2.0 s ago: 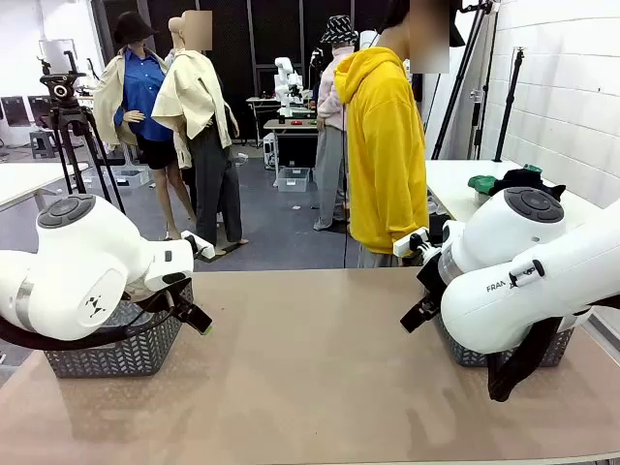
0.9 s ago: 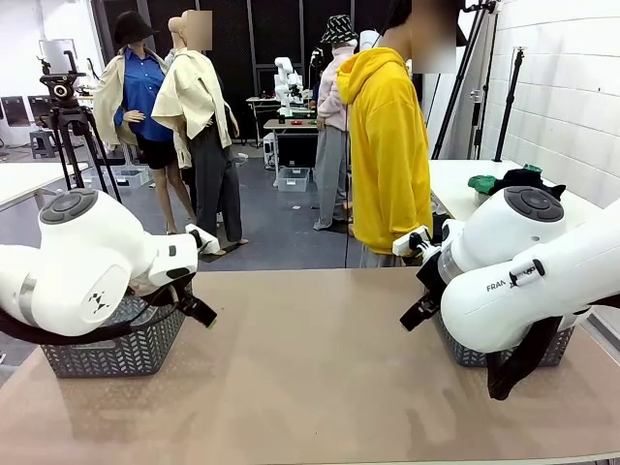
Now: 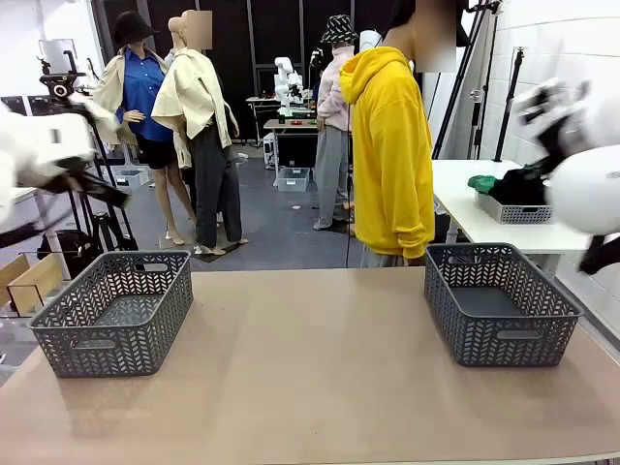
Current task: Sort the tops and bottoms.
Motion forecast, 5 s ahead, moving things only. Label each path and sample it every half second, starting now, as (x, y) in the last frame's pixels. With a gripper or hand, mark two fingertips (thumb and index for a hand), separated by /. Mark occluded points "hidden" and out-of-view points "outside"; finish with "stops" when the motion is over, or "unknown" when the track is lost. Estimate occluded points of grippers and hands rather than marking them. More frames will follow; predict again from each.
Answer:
white plastic basket: (516, 205) (516, 205) (516, 205) (516, 205) (512, 198) (485, 194) (434, 202) (371, 220) (330, 245) (315, 259) (312, 265)
black garment: (519, 194) (519, 194) (519, 194) (519, 194) (516, 185) (482, 178) (418, 182) (344, 201) (303, 224) (287, 239) (280, 247)
navy blue garment: (528, 189) (528, 189) (528, 189) (528, 189) (525, 181) (495, 175) (440, 183) (366, 203) (324, 224) (311, 242) (307, 260)
green garment: (502, 180) (502, 180) (502, 180) (502, 180) (502, 172) (486, 165) (449, 168) (382, 188) (344, 212) (335, 229) (334, 241)
hand on the left: (425, 272)/(419, 284) (430, 270)/(426, 282) (491, 231)/(490, 243) (536, 203)/(539, 214) (527, 192)/(530, 203) (485, 185)/(486, 198) (405, 190)/(406, 205) (321, 204)/(321, 220) (279, 220)/(273, 233) (263, 232)/(255, 245) (255, 236)/(250, 256)
hand on the right: outside outside outside outside (488, 161)/(494, 172) (474, 157)/(481, 169) (447, 157)/(456, 170) (402, 182)/(416, 199) (379, 220)/(388, 230) (370, 237)/(379, 247) (369, 241)/(376, 255)
robot's left gripper: (128, 203)/(92, 183) (12, 245)/outside outside stops
robot's right gripper: (554, 168)/(513, 189) outside outside outside stops

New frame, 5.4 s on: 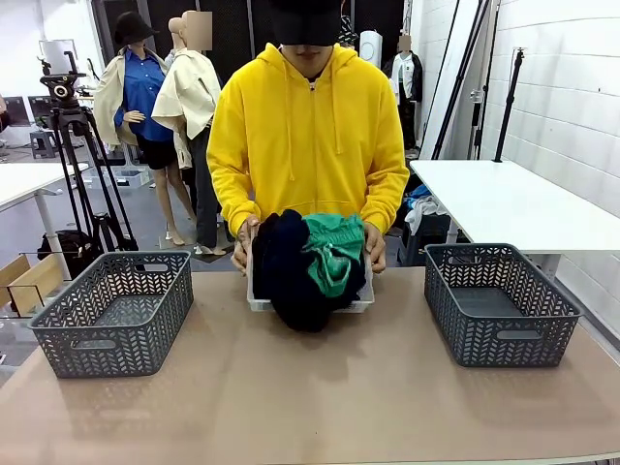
white plastic basket: (310, 270) (308, 265) (308, 257) (308, 228) (307, 200) (307, 171) (300, 187) (292, 202) (285, 217) (339, 212) (441, 201)
black garment: (275, 254) (272, 265) (260, 301) (254, 304) (249, 306) (243, 309) stops
navy blue garment: (304, 274) (300, 284) (312, 307) (315, 308) (319, 309) stops
green garment: (333, 251) (332, 265) (350, 329) (347, 338) (345, 347) (343, 357) stops
hand on the left: (248, 240)/(245, 265) (253, 220)/(247, 248) (253, 263)/(237, 274) (253, 213)/(237, 233) (252, 163)/(236, 193) (252, 113)/(235, 152) (247, 138)/(232, 170) (242, 163)/(228, 187) (236, 188)/(225, 204) (287, 195)/(288, 213) (416, 193)/(426, 209)
hand on the right: (368, 244)/(374, 263) (360, 210)/(371, 244) (351, 249)/(378, 270) (353, 205)/(377, 231) (356, 160)/(377, 192) (358, 116)/(377, 153) (350, 141)/(367, 169) (341, 165)/(357, 185) (332, 190)/(347, 201) (373, 187)/(387, 198) (437, 179)/(450, 189)

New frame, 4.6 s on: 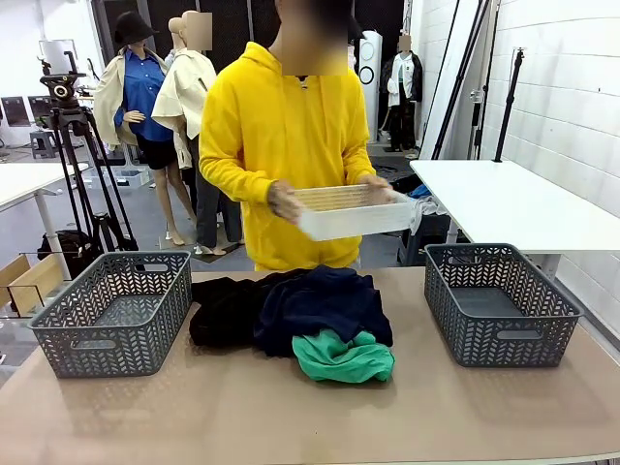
white plastic basket: (350, 211) (464, 198) (503, 201) (515, 205) stops
hand on the left: (297, 197)/(300, 215) (445, 193)/(458, 207) (502, 200)/(516, 211) (485, 215)/(495, 226) (388, 239)/(391, 250) (292, 264)/(288, 275) outside outside outside outside outside
hand on the right: (382, 187)/(395, 198) (451, 177)/(464, 187) (480, 179)/(492, 188) (475, 194)/(486, 201) (434, 222)/(445, 229) (393, 251)/(403, 257) outside outside outside outside outside
robot's left gripper: outside outside outside outside outside outside outside (29, 180)/outside (166, 169)/(142, 152) (214, 268)/(199, 244) (213, 281)/(198, 255)

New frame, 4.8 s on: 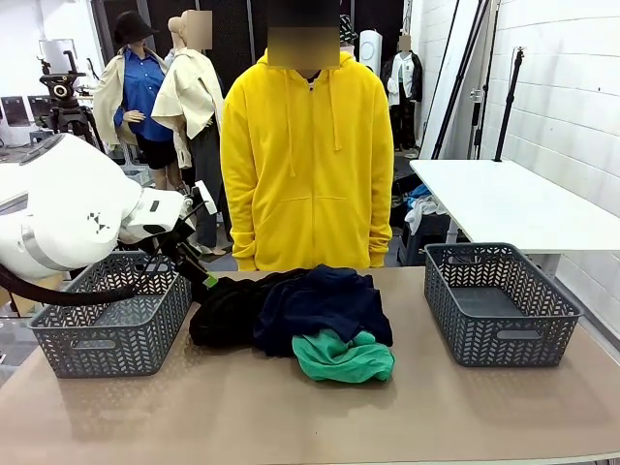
black garment: (243, 309) (243, 309) (243, 309) (243, 309) (243, 309) (243, 309) (242, 304) (250, 257) (260, 200) (275, 170) (293, 158)
robot's left gripper: (211, 284)/(197, 258) (213, 288)/(198, 262) (240, 306)/(229, 281) (247, 322)/(237, 300) (246, 326)/(239, 308) (248, 324)/(244, 316) (246, 311)/(245, 309) (239, 240)/(238, 239) (241, 145)/(240, 143) (272, 42)/(271, 40) (287, 46)/(286, 43)

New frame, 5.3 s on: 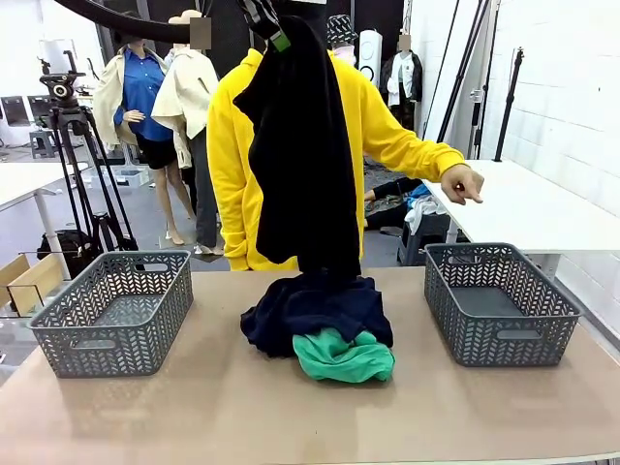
black garment: (303, 150) (307, 150) (306, 150) (323, 149) (406, 152) (483, 171) (475, 187) (487, 213) (494, 270) (494, 299) (500, 309)
hand on the right: (462, 202)/(482, 201) (454, 200)/(476, 197) (451, 201)/(472, 200) (456, 203)/(476, 202) (454, 203)/(474, 203) (449, 201)/(468, 201) outside (405, 242)/(415, 249) (366, 270)/(374, 279) (362, 271)/(369, 280) outside
robot's left gripper: (286, 46)/(285, 44) (286, 45)/(285, 43) (286, 45)/(285, 43) (289, 46)/(289, 44) (412, 40)/(412, 37) (471, 85)/(470, 83) (471, 83)/(470, 81) (481, 116)/(480, 114) (481, 219)/(480, 217) (499, 273)/(498, 270) (507, 302)/(505, 299)

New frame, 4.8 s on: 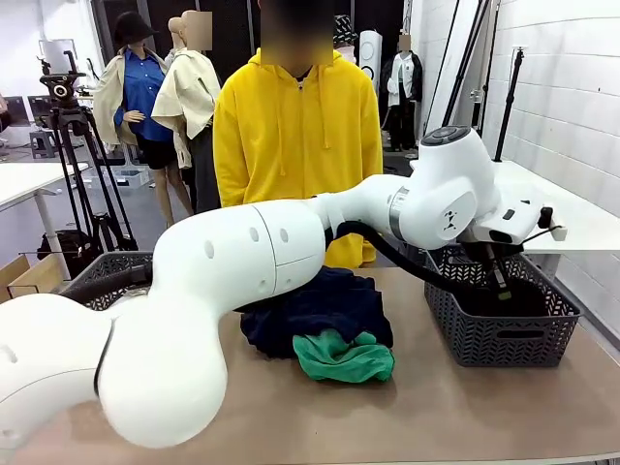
robot's left gripper: (507, 294)/(506, 292) (511, 302)/(505, 291) (512, 296)/(499, 271) (484, 251)/(472, 221) (401, 186)/(389, 161) (346, 187)/(326, 165) (347, 189)/(327, 167) (276, 175)/(252, 156) (148, 208)/(110, 197) (95, 238)/(48, 236) (90, 233)/(43, 232)

